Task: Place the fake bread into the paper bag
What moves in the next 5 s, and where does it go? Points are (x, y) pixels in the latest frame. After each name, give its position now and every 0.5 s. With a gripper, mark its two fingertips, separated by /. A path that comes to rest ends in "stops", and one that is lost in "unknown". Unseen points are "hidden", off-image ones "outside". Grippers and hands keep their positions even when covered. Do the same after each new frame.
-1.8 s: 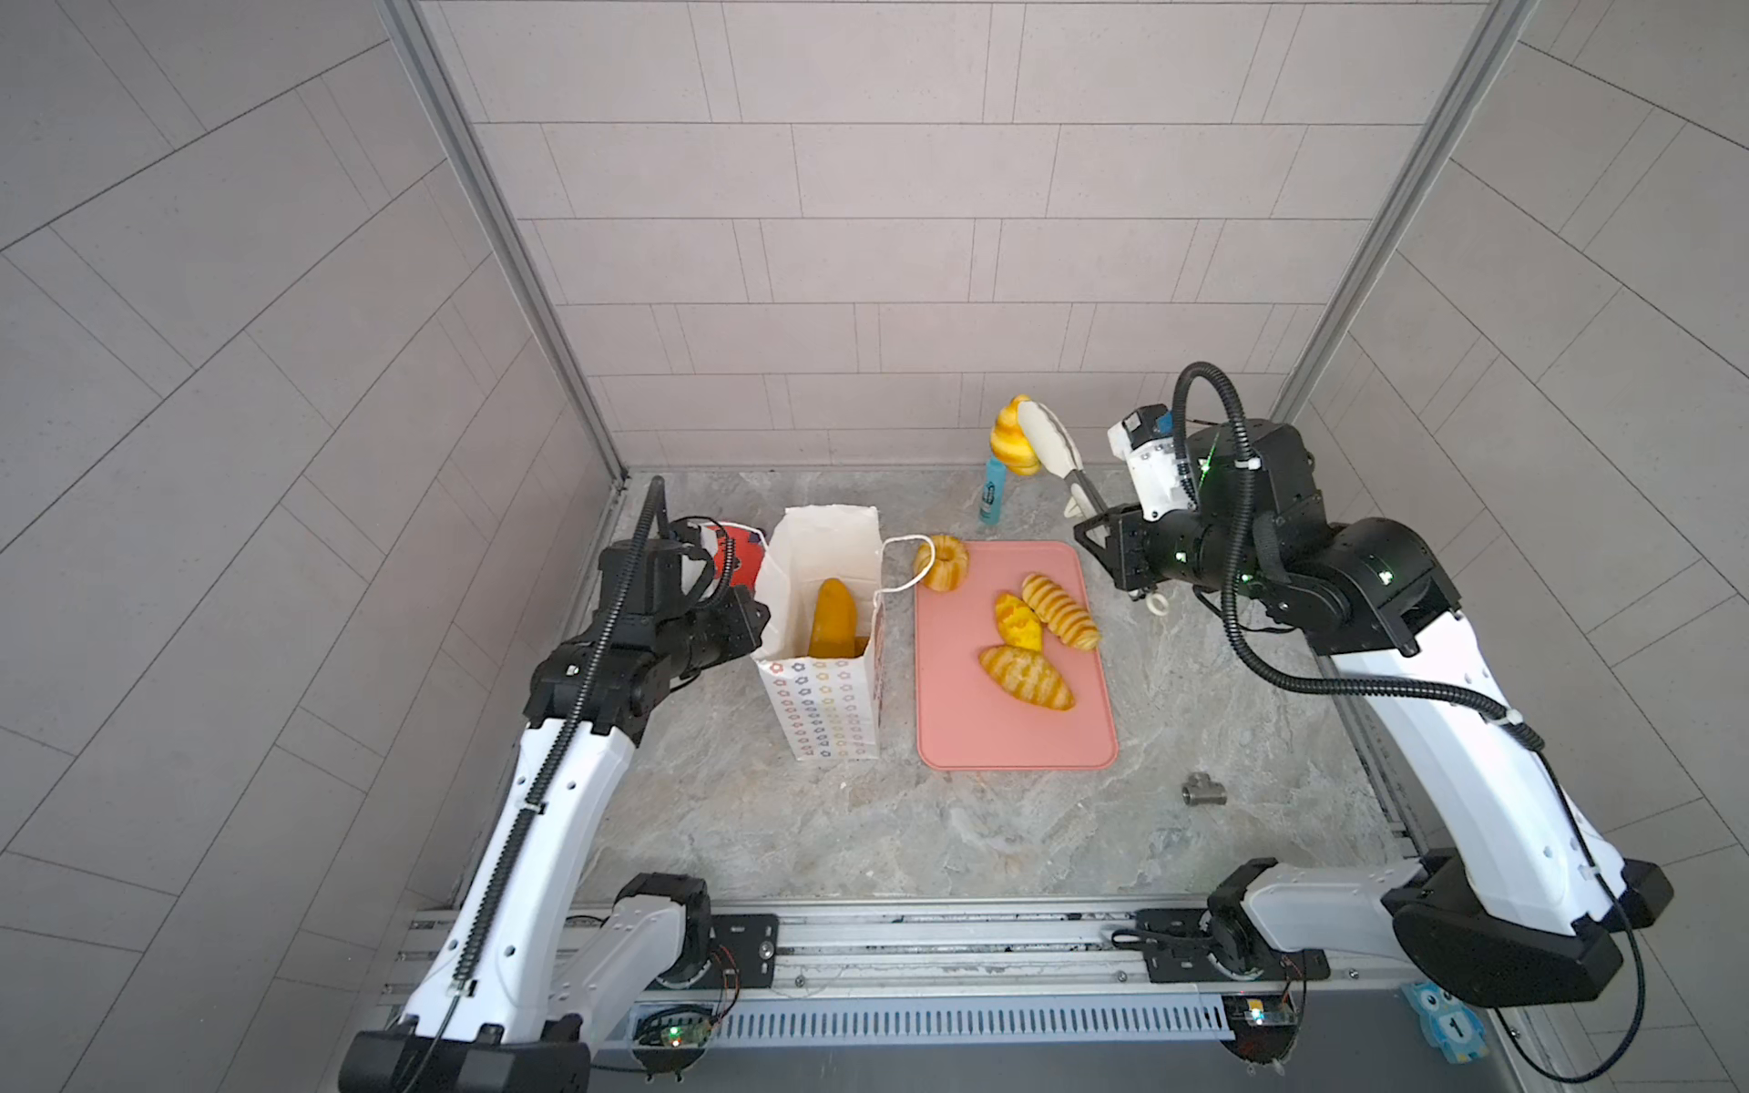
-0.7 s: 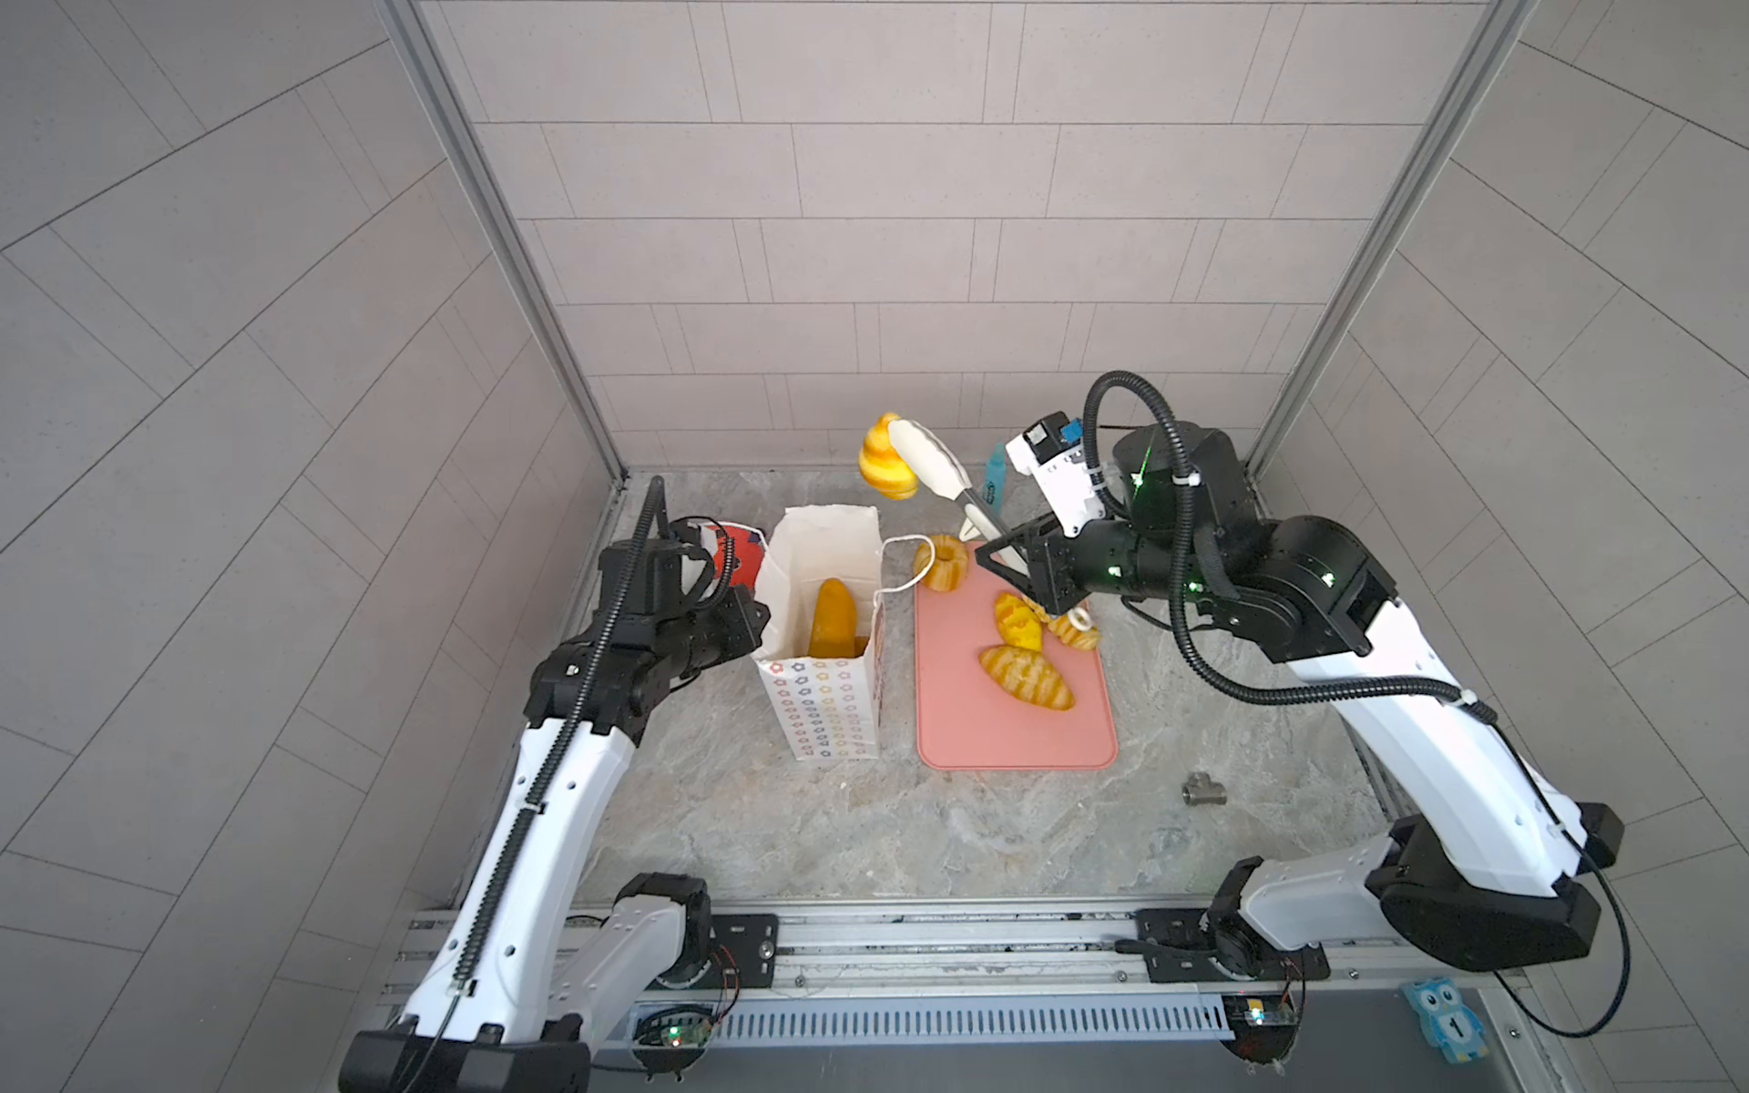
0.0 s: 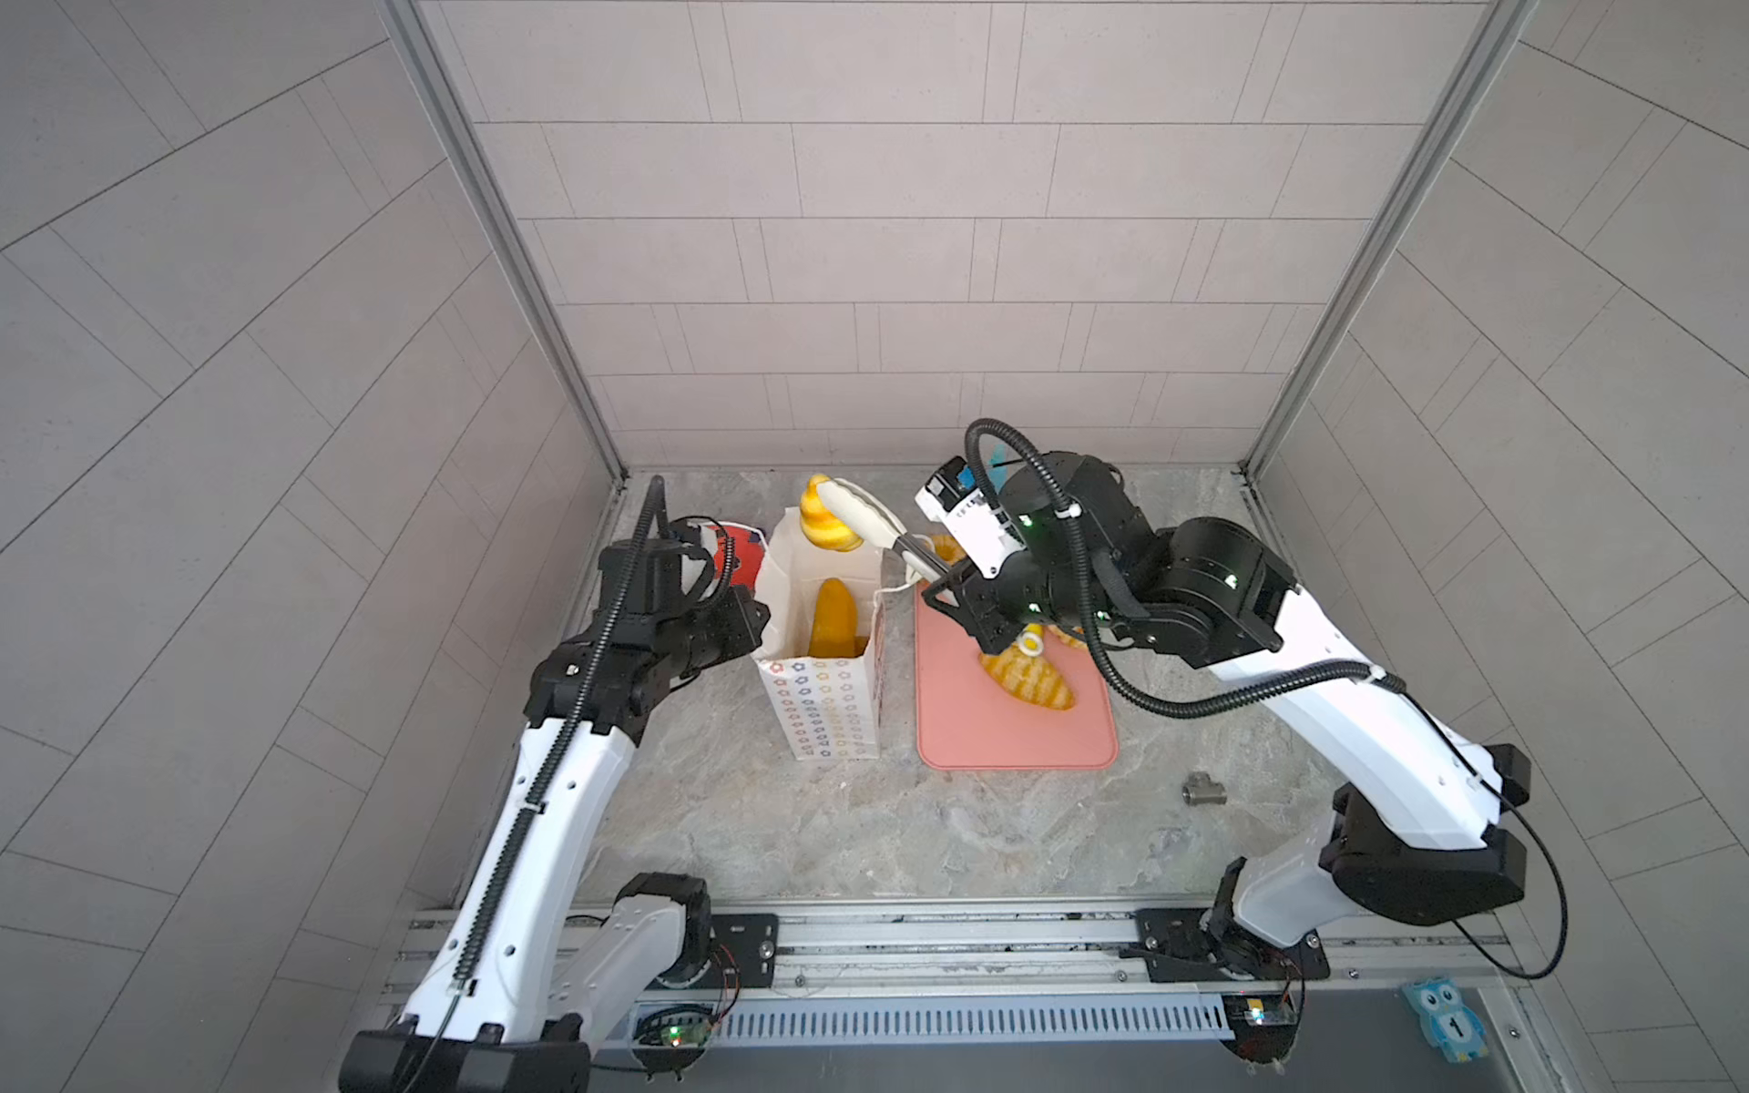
yellow swirl bread: (831, 514) (831, 542) (833, 562) (838, 572) (842, 604) (843, 628) (845, 640) stops
right gripper: (820, 484)/(834, 481) (818, 513)/(830, 509) (819, 535)/(830, 529) (822, 544)/(834, 538) (816, 560)/(835, 546) (835, 532)/(862, 514) (860, 493)/(894, 473) (885, 454)/(926, 432) (944, 459)/(981, 445) (962, 492)/(995, 485) (943, 527)/(973, 522)

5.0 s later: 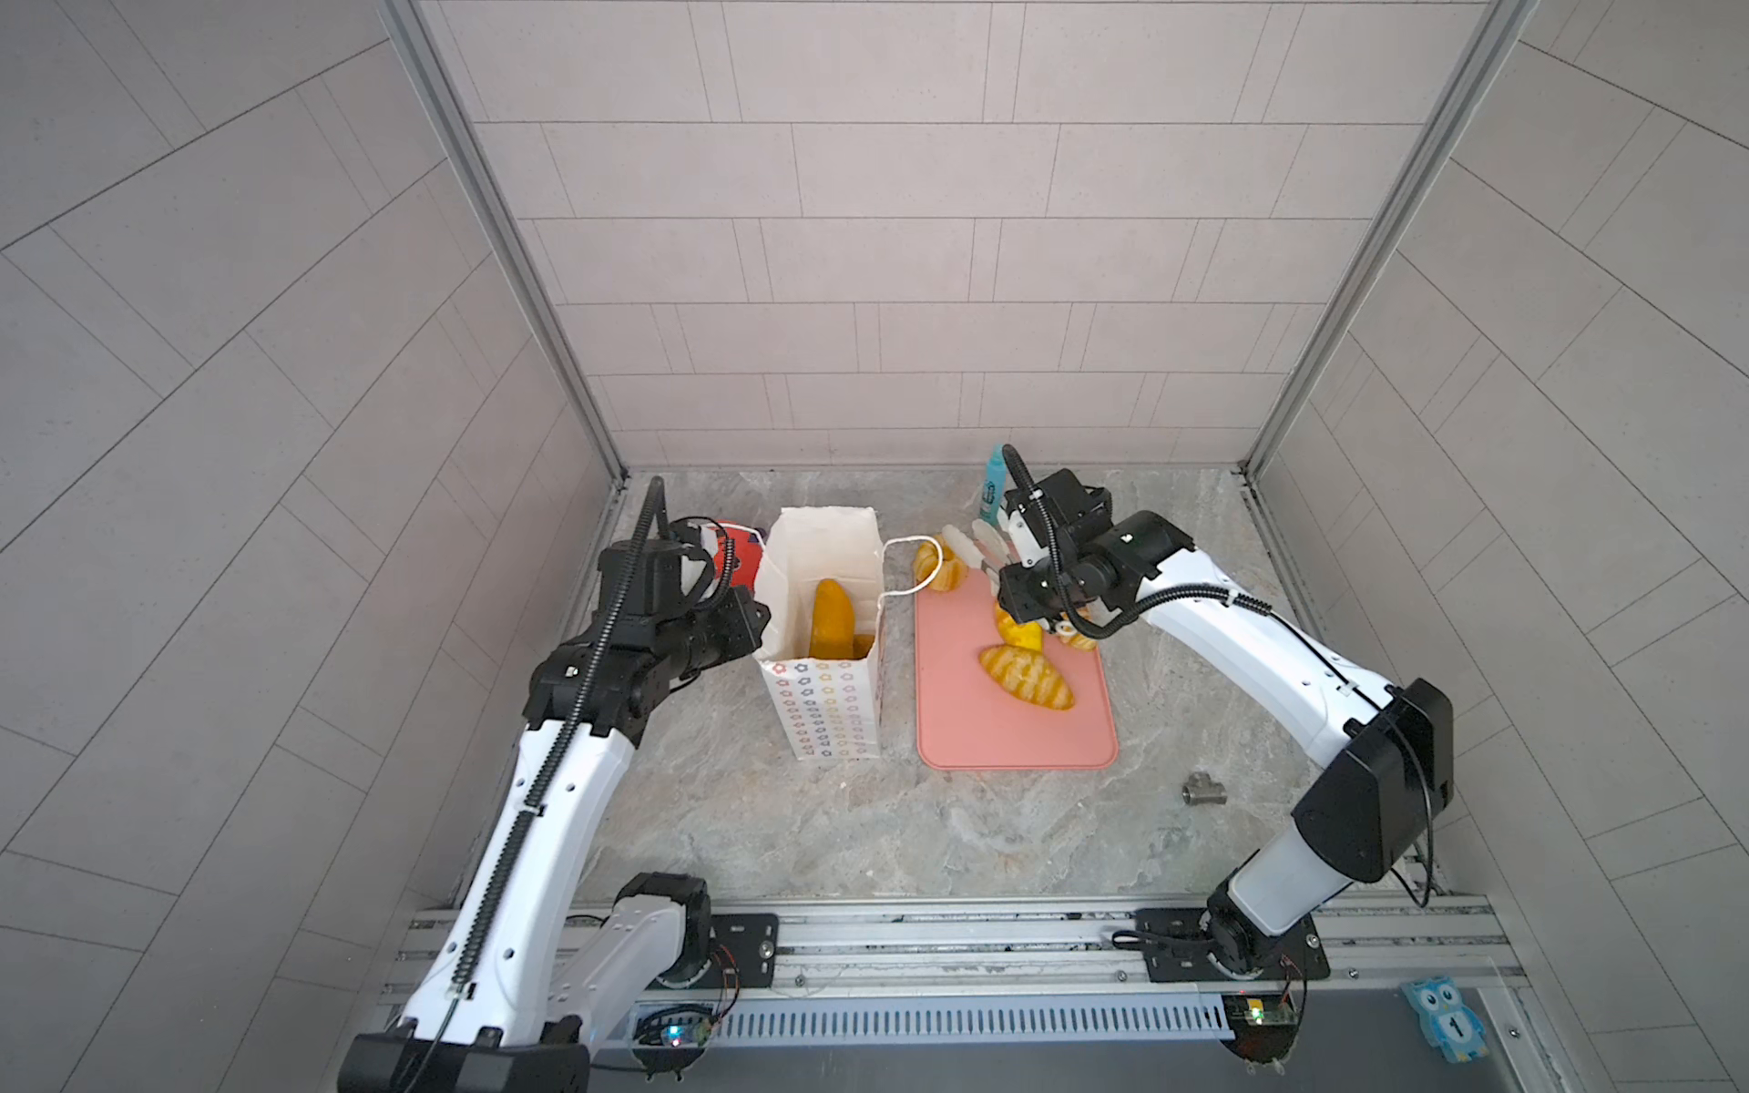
ring-shaped bread: (940, 563) (940, 563) (940, 563) (940, 563) (940, 563) (940, 563) (942, 563) (951, 550) (961, 534) (974, 518) (985, 499)
right gripper: (943, 527)/(973, 522) (929, 550)/(966, 540) (924, 560)/(967, 544) (925, 564)/(969, 542) (928, 566)/(970, 541) (931, 568)/(968, 543) (936, 564)/(965, 546) (939, 546)/(972, 533) (942, 525)/(980, 515) (952, 506)/(995, 497) (964, 486)/(1010, 477)

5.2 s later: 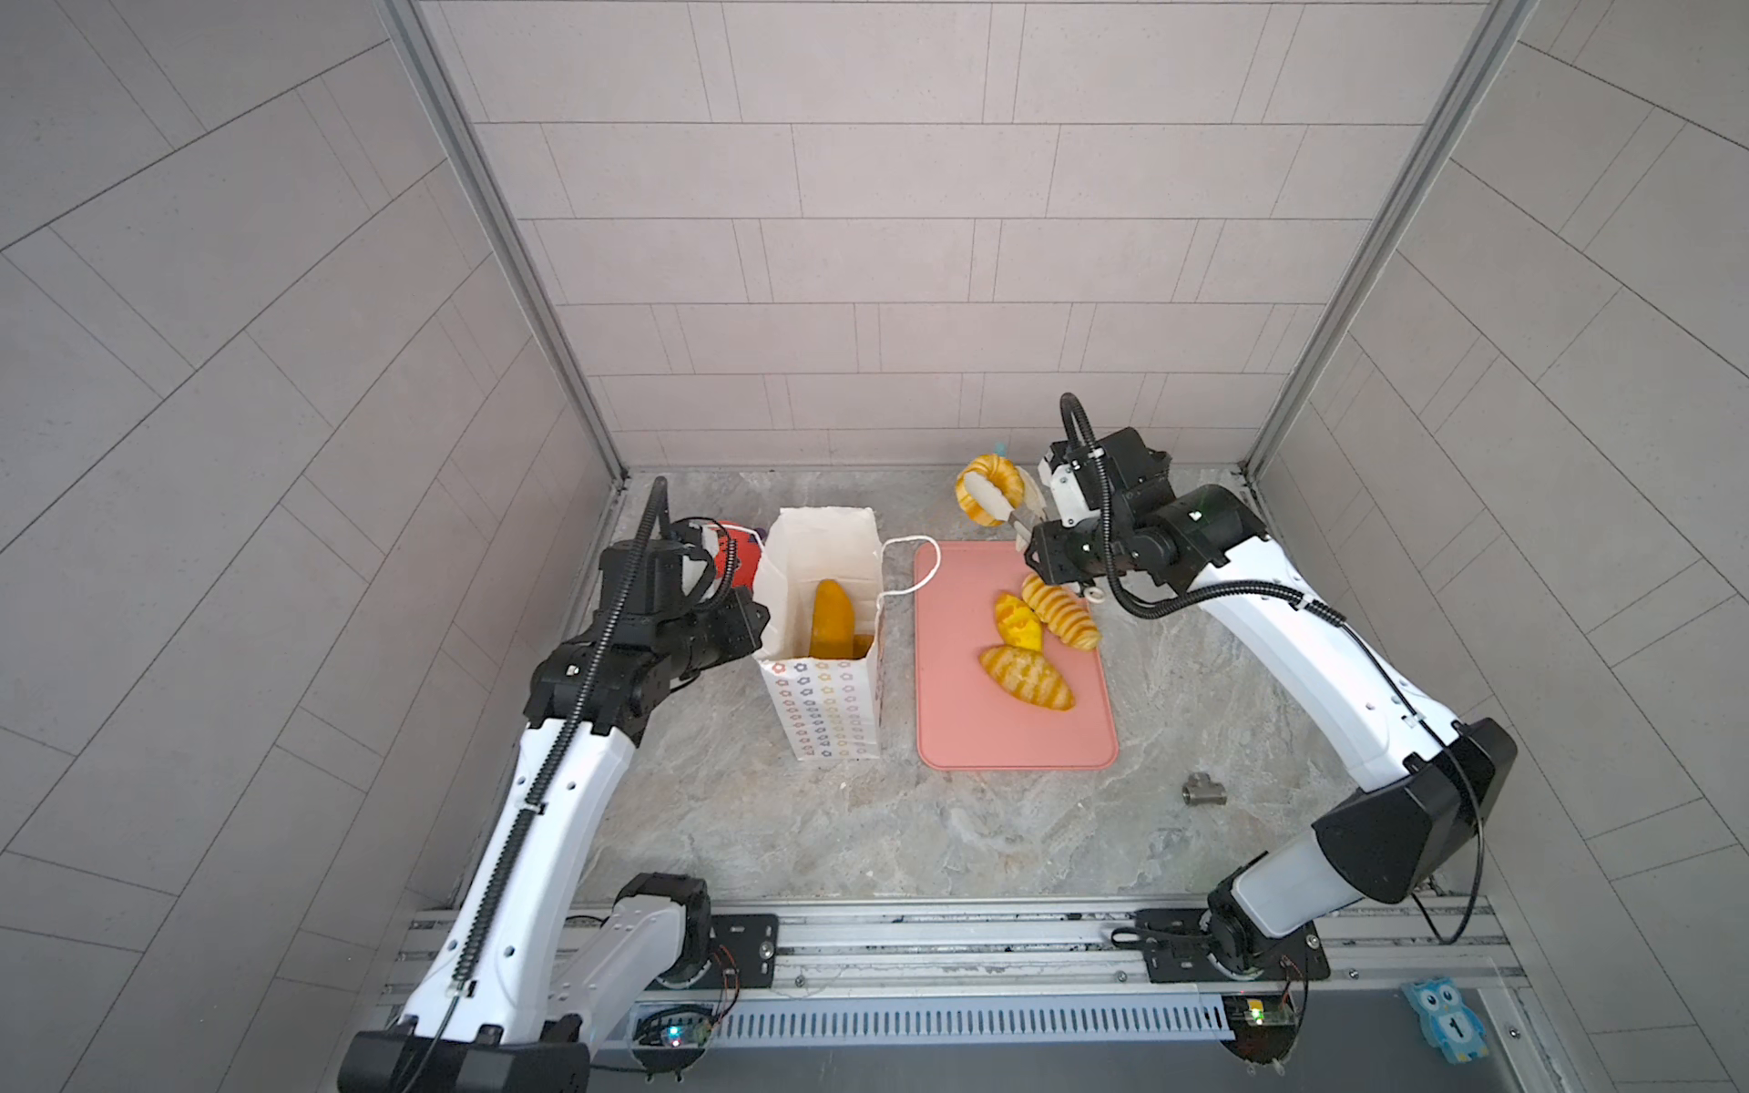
ring-shaped bread: (989, 489) (1000, 465) (1003, 439) (984, 424) (935, 428) (886, 451) (849, 480) (837, 505) (839, 529) (842, 541) (836, 586)
right gripper: (967, 475)/(1017, 467) (978, 451)/(1030, 440) (980, 423)/(1033, 413) (959, 407)/(1014, 398) (911, 413)/(967, 400) (860, 441)/(917, 420) (821, 475)/(879, 447) (807, 503)/(866, 473) (809, 528)/(866, 496) stops

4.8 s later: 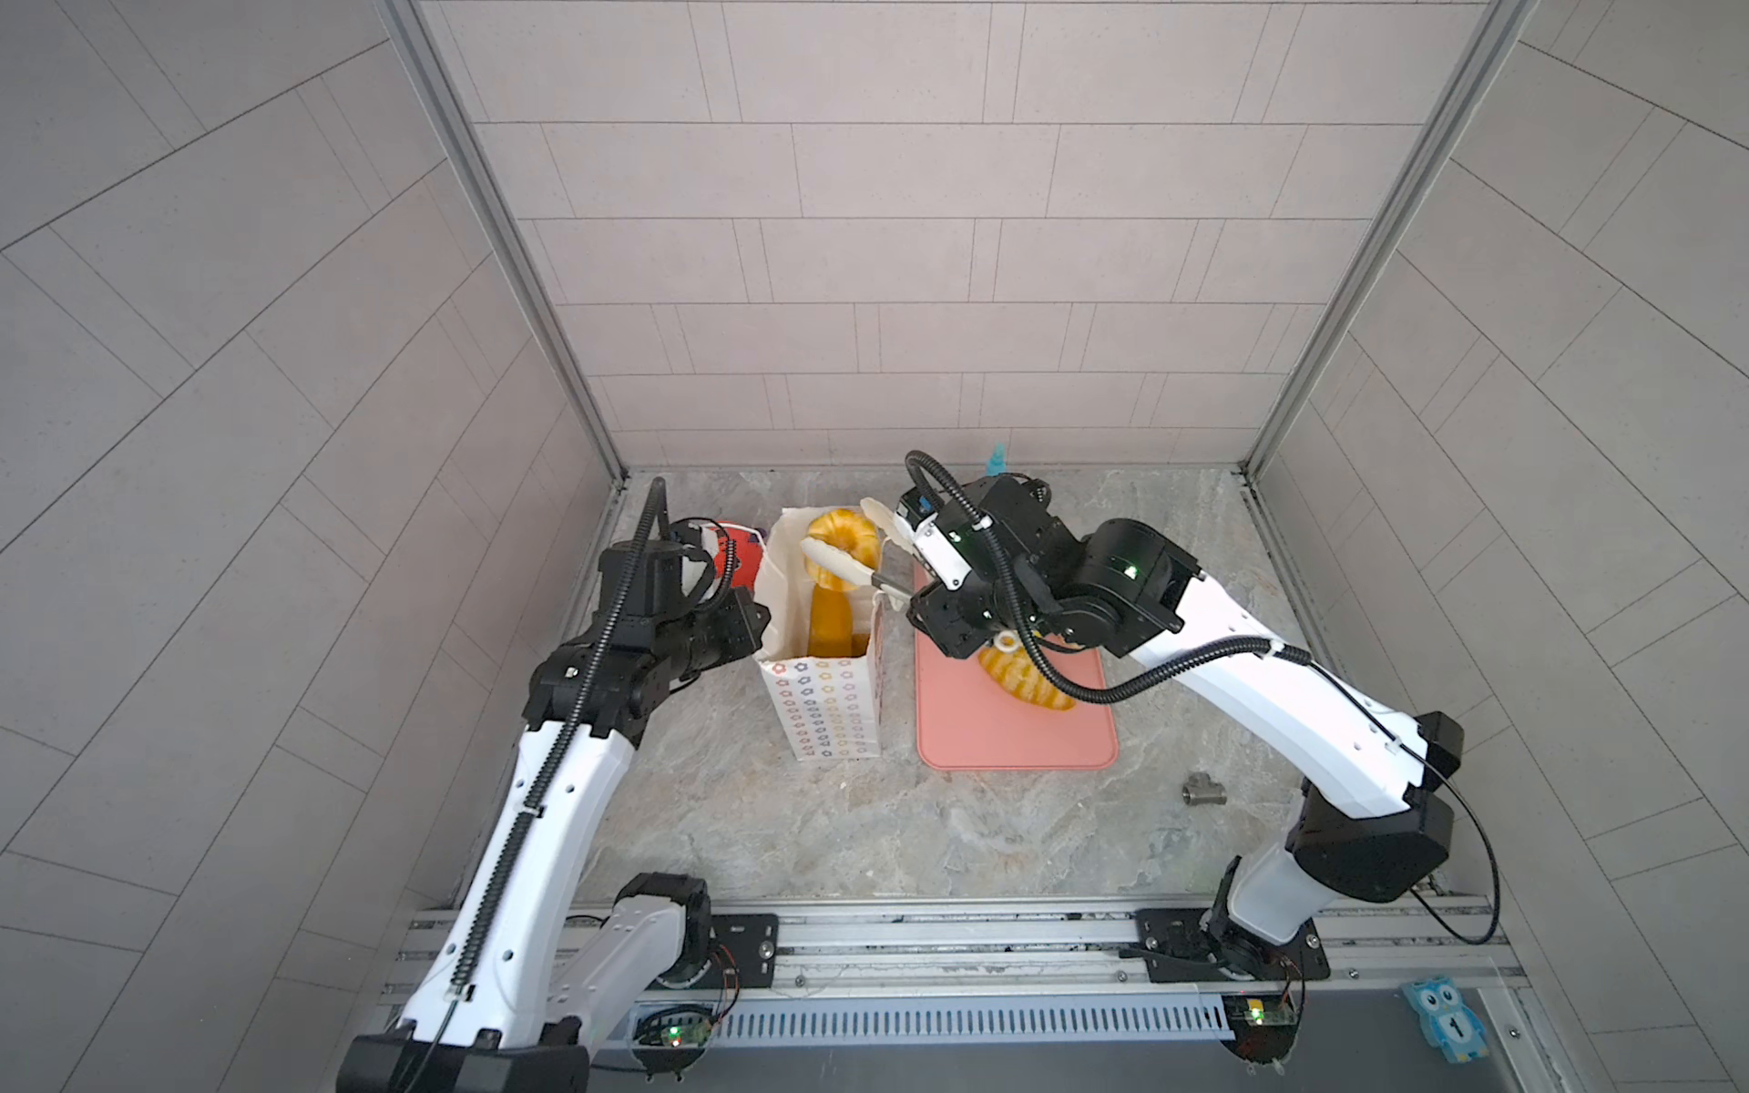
ring-shaped bread: (842, 546) (829, 631) (825, 659) stops
right gripper: (803, 541)/(864, 500) (801, 537)/(862, 496) (804, 513)/(866, 472) (841, 470)/(906, 433) (929, 444)/(996, 418) (970, 506)/(1030, 483) (1003, 561)/(1058, 543) (1005, 596)/(1059, 581) (1008, 631)/(1061, 617) (1007, 651)/(1062, 637) (1006, 661)/(1060, 648)

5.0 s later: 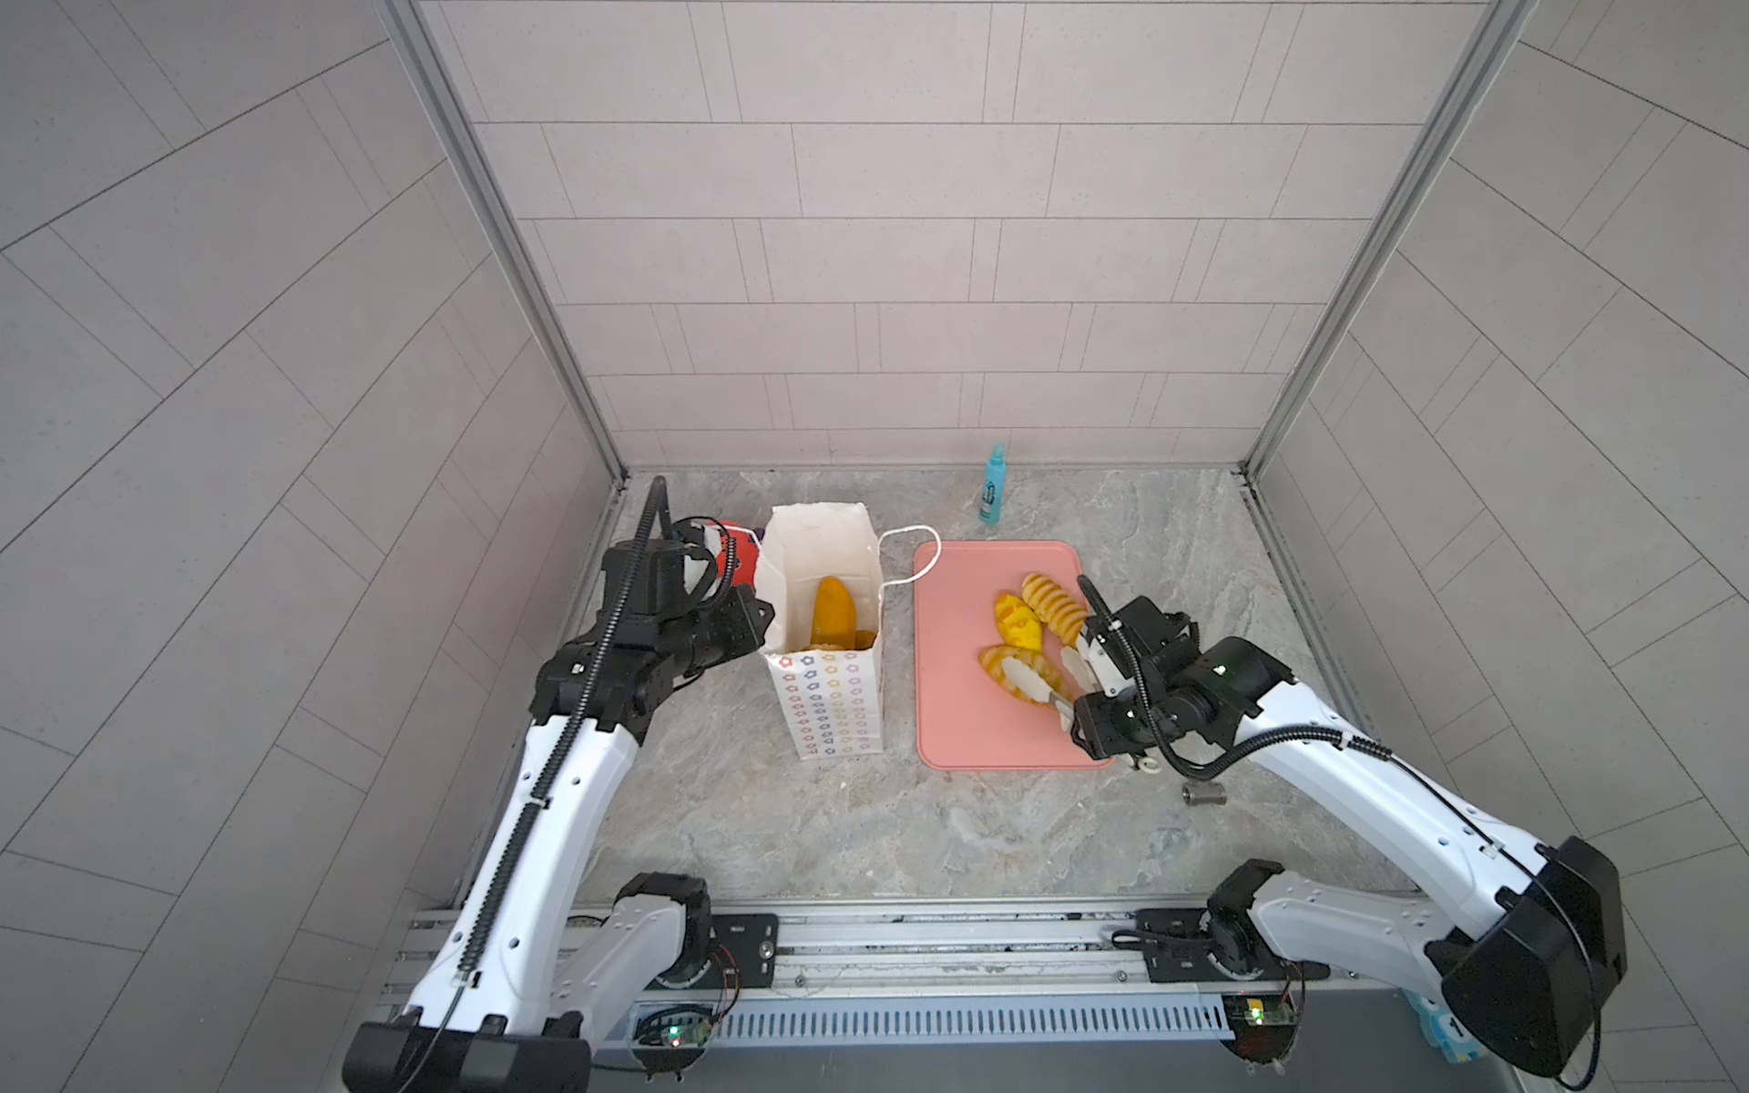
striped croissant bread: (1025, 675) (1023, 675) (1019, 674) (1015, 675) (1011, 669) (1008, 648) (1006, 616) (1014, 582) (1024, 548) (1031, 516) (1035, 483)
right gripper: (1006, 661)/(1060, 648) (1001, 663)/(1052, 649) (997, 664)/(1044, 650) (996, 662)/(1038, 654) (993, 653)/(1034, 648) (992, 629)/(1033, 624) (992, 601)/(1031, 596) (1003, 567)/(1041, 563) (1015, 532)/(1054, 529) (1023, 500)/(1063, 497) (1025, 466)/(1066, 463)

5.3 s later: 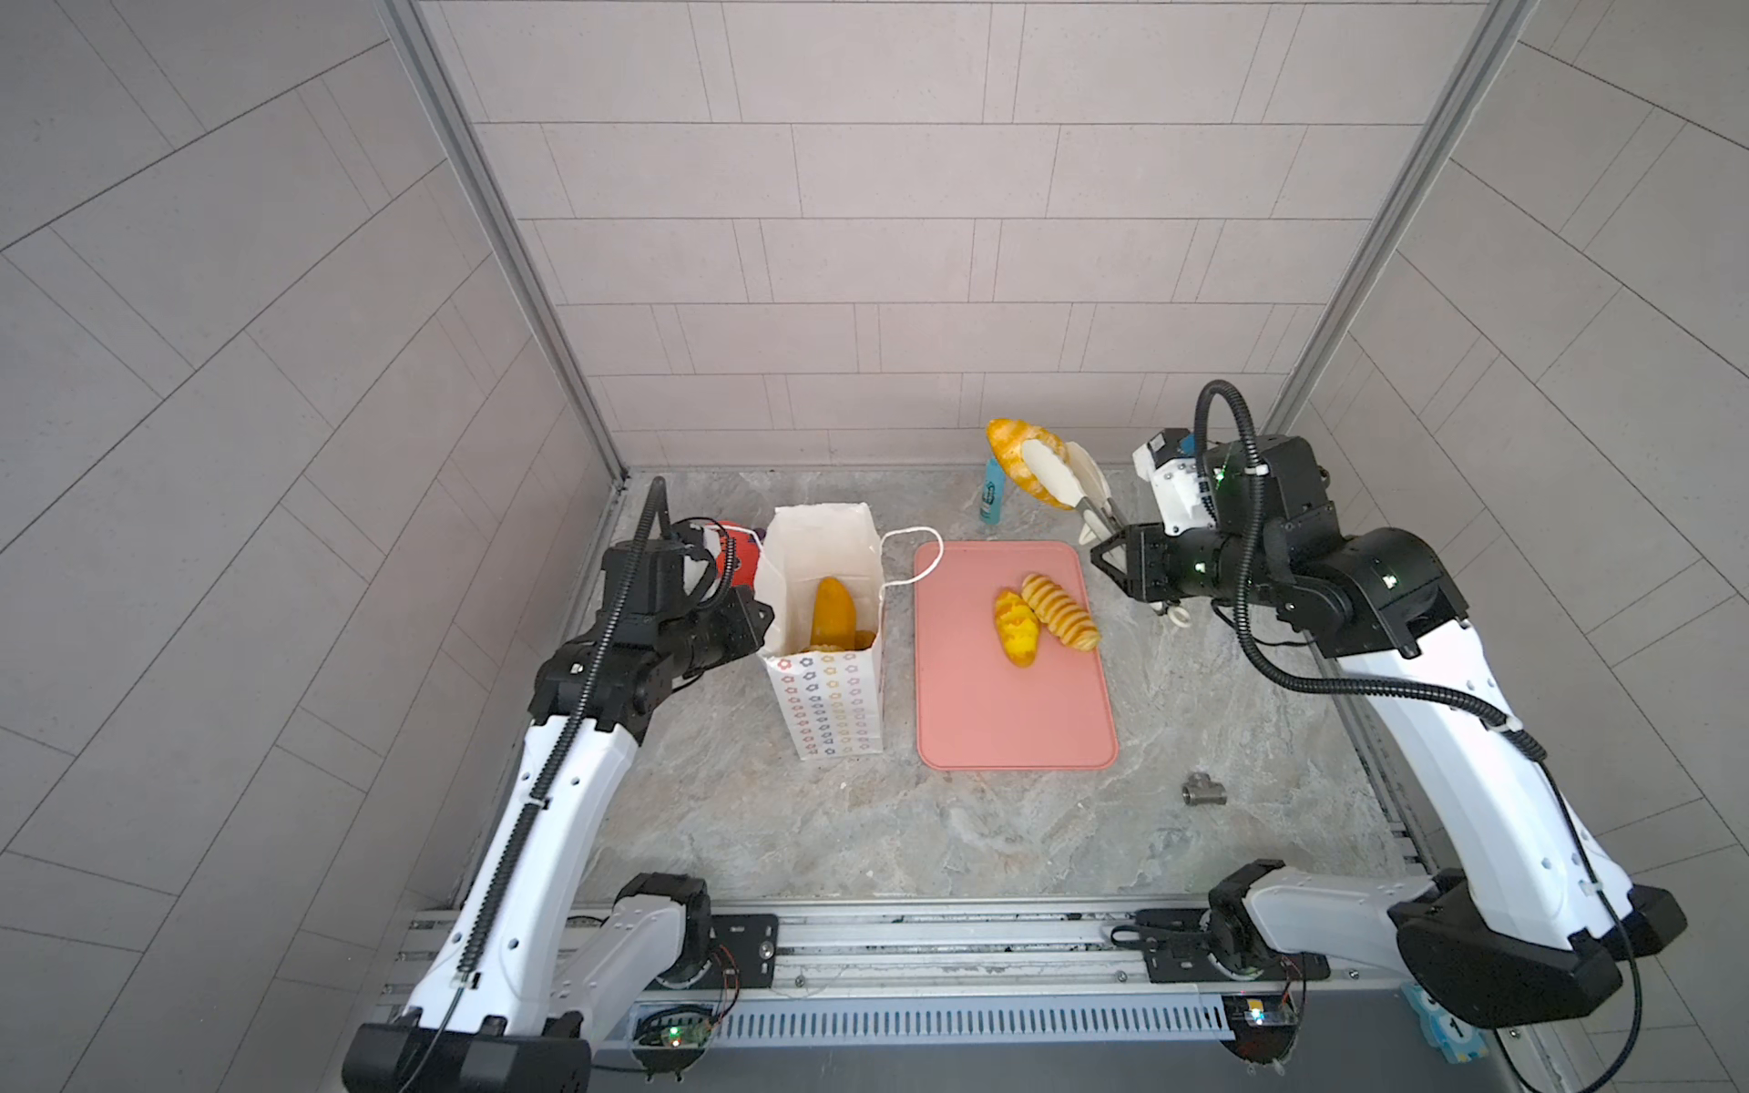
striped croissant bread: (1033, 462) (993, 445) (913, 448) (842, 463) (816, 493) (822, 522) (825, 521) (833, 570) (834, 606) (831, 620) (831, 620)
right gripper: (1022, 443)/(1063, 440) (980, 425)/(1021, 422) (902, 427)/(944, 422) (830, 445)/(874, 436) (803, 476)/(846, 465) (808, 505)/(849, 494) (809, 509)/(856, 493) (809, 499)/(860, 485) (821, 473)/(873, 459) (857, 442)/(909, 428) (961, 427)/(1015, 421)

